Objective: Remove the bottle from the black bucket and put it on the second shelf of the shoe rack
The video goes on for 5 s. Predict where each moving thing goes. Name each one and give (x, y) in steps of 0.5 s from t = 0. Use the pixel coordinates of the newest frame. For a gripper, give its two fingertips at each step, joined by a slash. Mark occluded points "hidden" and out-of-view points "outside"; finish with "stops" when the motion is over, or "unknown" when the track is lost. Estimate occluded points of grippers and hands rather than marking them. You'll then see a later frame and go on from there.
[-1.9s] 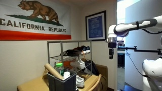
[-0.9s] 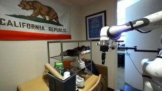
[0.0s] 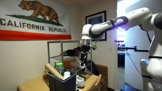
gripper: (84, 63)/(82, 66) (74, 62)/(69, 64) (73, 62)/(68, 64) (73, 62)/(68, 65) (71, 63)/(66, 66) (65, 65)/(60, 68) (62, 63)/(57, 66) (62, 62)/(56, 66) (62, 62)/(56, 67) (61, 64)/(57, 67) (61, 64)/(57, 67)

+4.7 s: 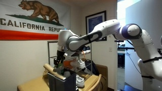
clear bottle with green cap: (60, 72) (60, 71) (59, 66) (59, 62) (59, 59) (60, 57) (62, 55) (66, 54) (70, 54) (73, 61) (77, 67)
gripper: (61, 64)/(57, 67) (61, 63)/(56, 66) (60, 58)/(56, 61) (60, 53)/(55, 55) (58, 49)/(53, 51) (59, 47)/(53, 49) (63, 47)/(58, 49) (67, 46)/(62, 47) (70, 47)/(66, 49) (73, 55)/(69, 56) (76, 60)/(72, 62)

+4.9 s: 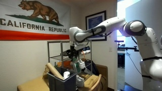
clear bottle with green cap: (76, 66) (78, 70) (77, 70) (76, 67) (75, 68) (73, 68) (72, 68) (70, 67) (68, 66) stops
gripper: (76, 59)/(72, 61) (77, 64)/(74, 67) (77, 62)/(73, 65) (77, 60)/(73, 63) (77, 61)/(73, 64) (75, 64)/(71, 66) (74, 63)/(69, 65) (72, 62)/(67, 64) (70, 63)/(65, 65) (70, 66)/(64, 69) (70, 66)/(64, 69)

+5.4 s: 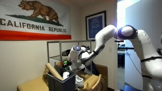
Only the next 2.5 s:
brown cardboard tube: (54, 72) (53, 72) (52, 72) stops
gripper: (70, 66)/(64, 69) (71, 66)/(65, 69) (71, 67)/(64, 69) (73, 66)/(67, 69) (76, 64)/(69, 68) (76, 61)/(70, 63)

